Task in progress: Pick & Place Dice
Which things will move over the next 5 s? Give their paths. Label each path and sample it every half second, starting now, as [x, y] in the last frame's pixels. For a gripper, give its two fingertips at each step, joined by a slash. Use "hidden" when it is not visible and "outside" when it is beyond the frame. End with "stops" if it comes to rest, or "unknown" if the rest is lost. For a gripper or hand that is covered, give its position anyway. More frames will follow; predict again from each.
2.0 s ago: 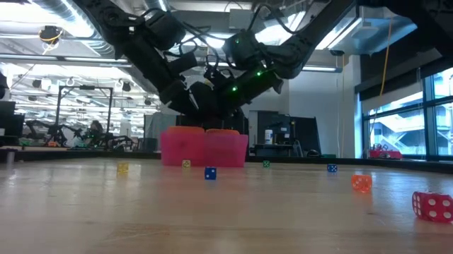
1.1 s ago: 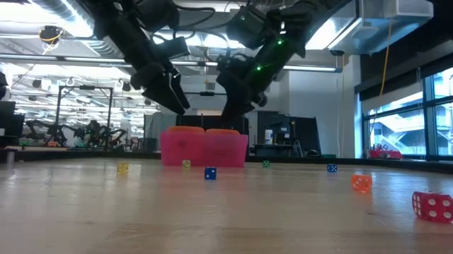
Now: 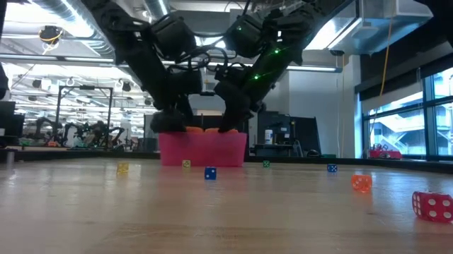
pink plastic bin: [202, 149] [205, 150] [204, 150] [204, 150] [204, 150] [204, 150] [204, 150] [205, 150] [214, 150] stops
robot's left gripper: [192, 120]/[188, 140] [191, 115]/[190, 136] [197, 113]/[194, 134] [191, 114]/[190, 136] [214, 106]/[214, 125] [215, 106]/[217, 123] [214, 116]/[217, 133] [219, 117]/[223, 132] [214, 120]/[220, 136] [212, 94]/[217, 109] [184, 71]/[185, 67]
robot's right gripper: [221, 132]/[221, 132] [217, 133]/[217, 133] [219, 133]/[219, 133] [218, 133]/[218, 133] [217, 133]/[217, 133] [217, 133]/[217, 133] [219, 135]/[219, 134] [219, 135]/[219, 135] [218, 134]/[218, 134] [223, 118]/[223, 118] [277, 70]/[277, 70]

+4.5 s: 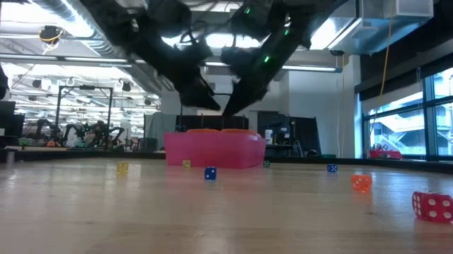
yellow die: [122, 168] [122, 168] [122, 168] [122, 168] [122, 168] [122, 168] [122, 168] [122, 168] [124, 167] [132, 161] [140, 155]
robot's left gripper: [212, 94]/[217, 109] [184, 71]/[185, 67] [160, 85]/[154, 77] [158, 86]/[151, 76] [152, 87]/[158, 86] [153, 90]/[159, 82] [157, 90]/[152, 80] [143, 117]/[126, 108] [128, 158]/[115, 155] [131, 165]/[120, 165] [127, 167]/[121, 166]
robot's right gripper: [223, 118]/[223, 118] [277, 70]/[277, 70] [304, 89]/[304, 90] [296, 80]/[296, 80] [297, 80]/[297, 80] [296, 111]/[296, 112] stops

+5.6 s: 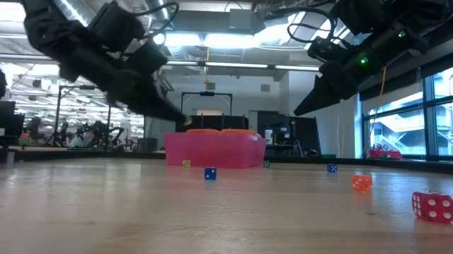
yellow die: [187, 121] [202, 112] hidden hidden hidden hidden hidden hidden hidden hidden hidden
pale yellow die: [186, 164] [186, 164] [186, 164] [186, 164] [186, 164] [186, 164] [186, 164] [186, 164] [185, 163] [193, 152] [207, 133]
robot's left gripper: [184, 122]/[183, 122] [198, 111]/[199, 111] [197, 133]/[197, 133] [195, 143]/[196, 144] [197, 140]/[198, 141] [192, 113]/[193, 109] [172, 145]/[177, 144] [185, 166]/[192, 164] [183, 160]/[191, 159] [178, 165]/[185, 166] [190, 162]/[191, 162]

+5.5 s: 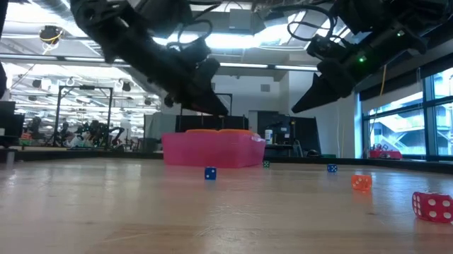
robot's left gripper: [222, 115]/[224, 115] [206, 133]/[208, 133] [194, 142]/[198, 142] [195, 141]/[199, 141] [195, 140]/[199, 142] [195, 140]/[199, 141] [195, 140]/[199, 141] [195, 140]/[199, 141] [195, 140]/[199, 141] [197, 118]/[201, 119] [196, 105]/[199, 105]
robot's right gripper: [293, 112]/[296, 111] [291, 121]/[294, 119] [275, 133]/[281, 131] [264, 148]/[267, 146] [263, 159]/[267, 156] [263, 169]/[268, 166] [264, 171]/[268, 169] [265, 171]/[267, 171] [263, 166]/[265, 166] [257, 130]/[259, 131] [241, 104]/[244, 106]

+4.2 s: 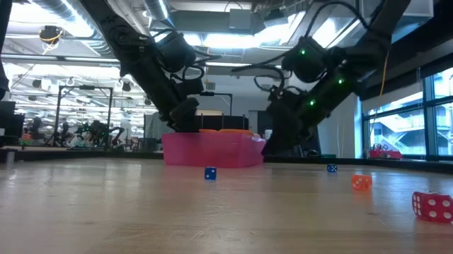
robot's left gripper: [195, 139]/[199, 141] [197, 106]/[200, 106] stops
robot's right gripper: [262, 155]/[265, 155] [248, 114]/[251, 116] [227, 111]/[230, 112] [221, 132]/[226, 132] [221, 134]/[230, 134] [227, 126]/[235, 127] [237, 133]/[245, 136] [240, 136]/[246, 136] [241, 137]/[247, 135] [250, 135]/[257, 133] [251, 128]/[257, 126]

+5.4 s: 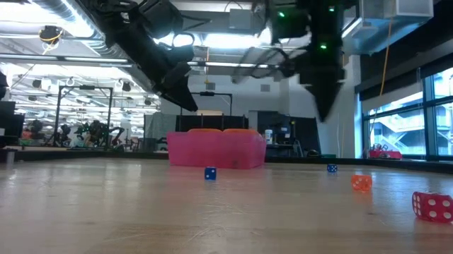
blue die: [332, 168] [332, 168] [332, 168] [332, 168] [333, 168] [332, 168] [285, 143] [238, 116] [234, 113] hidden hidden
robot's left gripper: [192, 109]/[195, 109] [189, 111]/[193, 111] [190, 111]/[194, 111] [190, 111]/[194, 111] [190, 111]/[194, 111] [190, 111]/[194, 111] [190, 111]/[194, 111] [187, 114]/[191, 114] [184, 117]/[186, 118] [192, 112]/[194, 112] [196, 98]/[189, 93]
robot's right gripper: [318, 122]/[322, 118] [335, 160]/[335, 155] [322, 164]/[328, 160] [328, 171]/[337, 169] [325, 170]/[332, 169] [327, 170]/[332, 169] [315, 170]/[318, 170] [225, 106]/[227, 110] [231, 112]/[234, 112] [233, 117]/[241, 118] [232, 116]/[240, 118]

